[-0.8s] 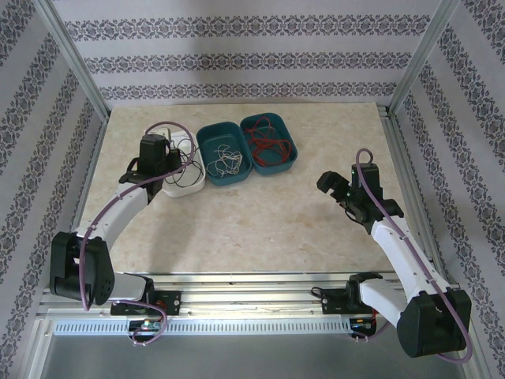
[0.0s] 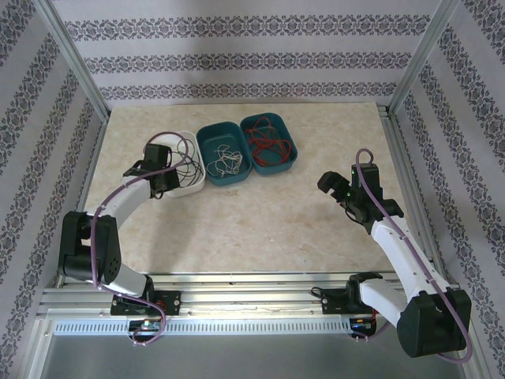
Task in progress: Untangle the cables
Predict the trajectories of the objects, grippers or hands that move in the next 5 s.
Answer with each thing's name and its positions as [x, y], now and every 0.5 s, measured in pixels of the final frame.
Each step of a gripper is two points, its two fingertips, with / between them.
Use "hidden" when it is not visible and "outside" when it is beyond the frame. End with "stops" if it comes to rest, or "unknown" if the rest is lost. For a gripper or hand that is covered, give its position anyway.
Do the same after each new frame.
robot's left gripper: [167, 181]/[167, 181] [165, 173]/[166, 173] [157, 169]/[169, 167] [140, 155]/[169, 148] [126, 163]/[157, 154] [131, 185]/[160, 176] [135, 187]/[164, 180] [143, 183]/[172, 183] [149, 179]/[177, 180] [157, 179]/[184, 185] [162, 176]/[187, 183]
robot's right gripper: [325, 181]/[346, 198] [325, 181]/[347, 198] [325, 181]/[347, 198] [327, 181]/[348, 198] [333, 179]/[356, 196] [345, 177]/[371, 192] [340, 180]/[369, 187] [340, 175]/[370, 181] [344, 171]/[373, 178] [341, 173]/[370, 179] [334, 175]/[362, 178]

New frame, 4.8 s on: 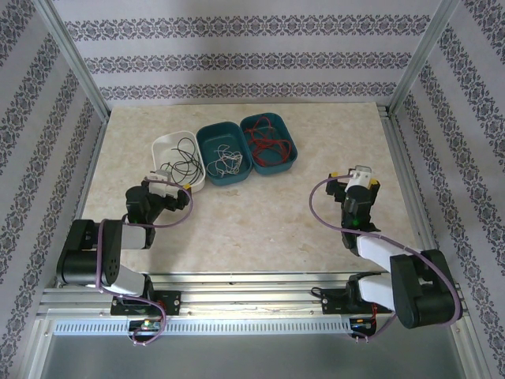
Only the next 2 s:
robot's left gripper: [162, 177]/[187, 184] [159, 174]/[184, 179] [152, 174]/[178, 176] stops
robot's right gripper: [338, 174]/[366, 179] [328, 176]/[356, 178] [327, 171]/[354, 171] stops

